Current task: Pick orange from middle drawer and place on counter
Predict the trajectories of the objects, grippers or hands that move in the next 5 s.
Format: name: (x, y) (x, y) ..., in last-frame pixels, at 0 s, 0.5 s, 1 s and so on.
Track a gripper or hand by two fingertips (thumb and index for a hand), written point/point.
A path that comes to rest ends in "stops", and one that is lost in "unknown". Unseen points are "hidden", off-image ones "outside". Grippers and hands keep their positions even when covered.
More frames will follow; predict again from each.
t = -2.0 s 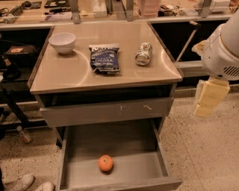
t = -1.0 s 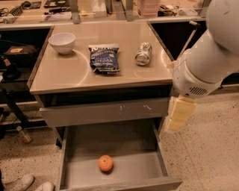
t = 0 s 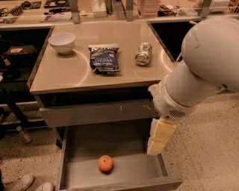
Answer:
robot gripper: (150, 154)/(149, 89) (133, 170)/(132, 109) (125, 172)/(126, 114) (122, 174)/(123, 118) (116, 169)/(120, 119) (110, 164)/(118, 119) (107, 168)/(114, 123) (103, 171)/(111, 129) (102, 173)/(110, 133) (100, 176)/(109, 137) (99, 179)/(108, 140)
human hand: outside outside outside outside outside outside (0, 125)/(1, 134) (6, 125)/(3, 134) outside outside outside

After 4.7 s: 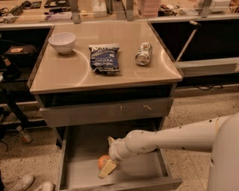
orange: (106, 163) (106, 163) (106, 163) (105, 164) (105, 164) (104, 164) (100, 160) (93, 152) (83, 139) (81, 135) (78, 125)
robot gripper: (99, 178)/(109, 138) (99, 179)/(108, 141) (99, 182)/(108, 146) (99, 175)/(104, 152) (99, 172)/(102, 155) (98, 172)/(102, 155) (94, 169)/(97, 152) (85, 162)/(90, 143) (74, 149)/(79, 129) (72, 146)/(78, 126) (68, 137)/(74, 115)

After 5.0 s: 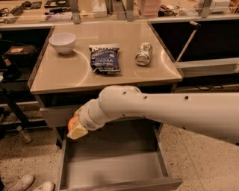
orange: (78, 125) (72, 110) (67, 95) (64, 88) (57, 71) (50, 58) (47, 56) (50, 62) (52, 65) stops
robot gripper: (68, 137)/(74, 115) (62, 122)/(69, 100) (56, 108)/(64, 85) (54, 99)/(61, 77) (48, 81)/(55, 60) (42, 68)/(48, 48) (38, 65)/(45, 46) (42, 70)/(48, 52) (45, 73)/(50, 56) stops

